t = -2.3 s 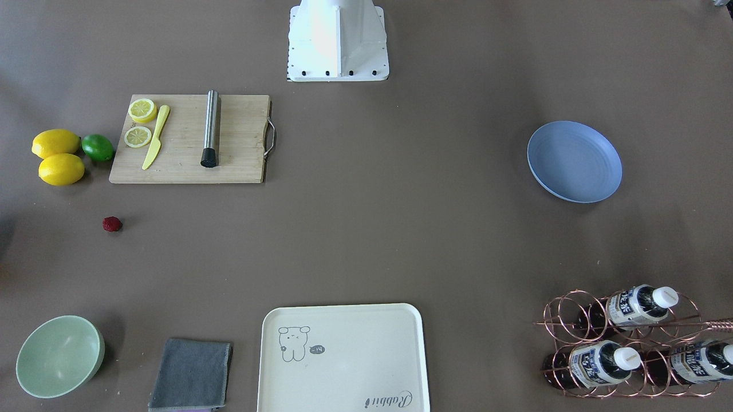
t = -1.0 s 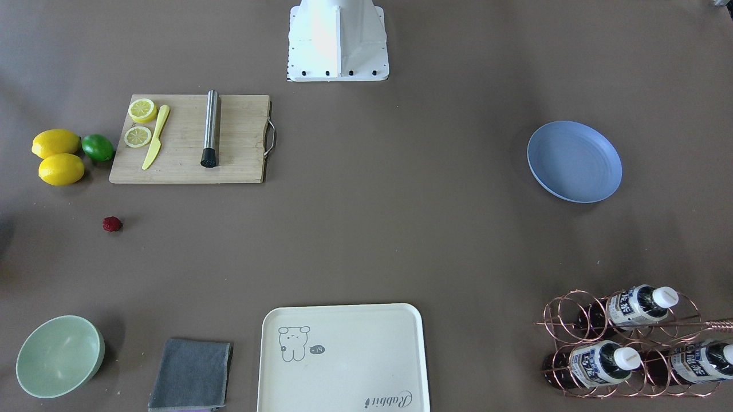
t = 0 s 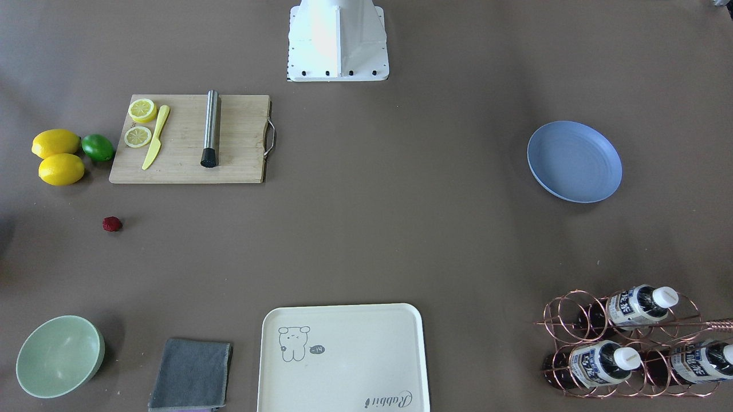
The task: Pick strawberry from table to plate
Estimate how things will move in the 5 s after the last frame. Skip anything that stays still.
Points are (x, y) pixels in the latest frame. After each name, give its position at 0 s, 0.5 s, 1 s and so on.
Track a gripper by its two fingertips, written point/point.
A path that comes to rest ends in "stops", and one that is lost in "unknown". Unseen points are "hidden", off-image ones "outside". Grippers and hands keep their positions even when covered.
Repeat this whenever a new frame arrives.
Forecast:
blue plate: (574, 161) (574, 161) (574, 161) (574, 161) (574, 161) (574, 161) (563, 158) (552, 155) (540, 152) (475, 160) (397, 170)
robot's left gripper: outside outside outside/(726, 152) (702, 192)/(661, 173) (661, 191)/(626, 173) (641, 186)/(609, 168) (627, 180)/(601, 164) (615, 176)/(599, 166) (587, 165)/(586, 165) (516, 180)/(514, 179) (418, 188)/(417, 187)

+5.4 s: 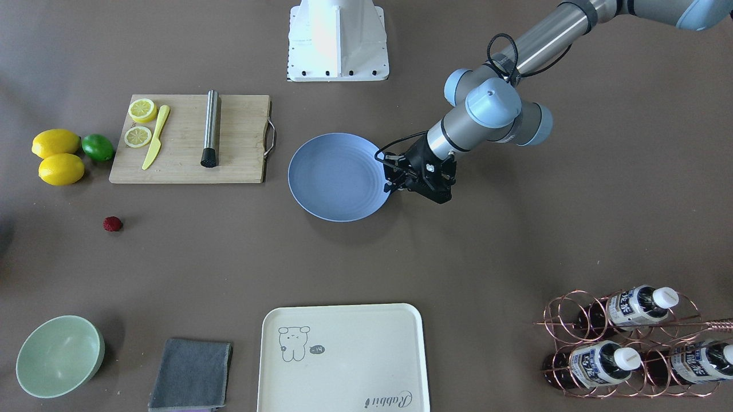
blue plate: (340, 177) (341, 183) (342, 190) stops
robot's left gripper: (384, 191)/(383, 190) (389, 201)/(387, 200) (401, 208)/(389, 201) (464, 216)/(431, 196) (585, 220)/(550, 197) outside/(692, 191) outside outside stops
robot's right gripper: outside outside outside outside (59, 199)/(10, 201) (97, 206)/(49, 207) (104, 213)/(57, 214) (113, 229)/(69, 229) (131, 228)/(89, 227) (134, 225)/(95, 225) (128, 224)/(102, 224)

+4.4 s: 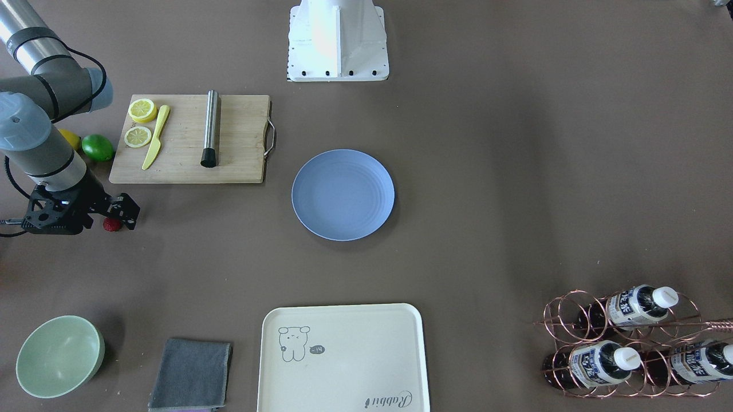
red strawberry: (112, 224) (116, 223) (120, 222) (156, 216) (227, 206) (299, 196) (325, 192) (342, 190) stops
robot's right gripper: (133, 226)/(94, 225) (131, 224)/(98, 224) (125, 224)/(111, 224) (153, 224)/(139, 224) (242, 216)/(229, 212) (322, 198)/(309, 194) (346, 194)/(334, 190) (349, 194)/(336, 190) (353, 197)/(320, 186) (300, 196)/(259, 184) (179, 199)/(129, 195)

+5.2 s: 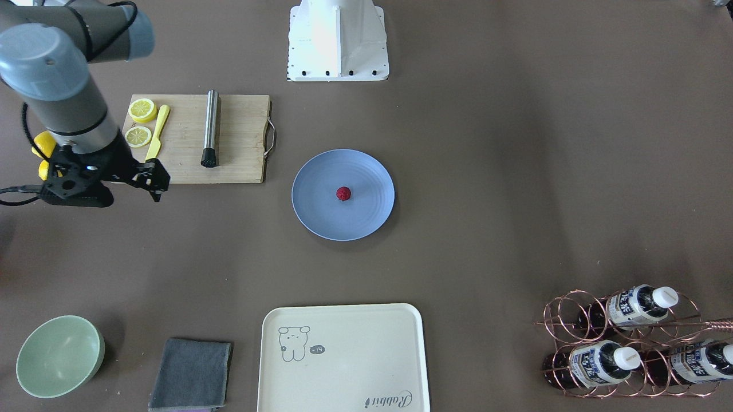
robot's right gripper: (114, 193)/(60, 194) outside outside outside outside outside stops

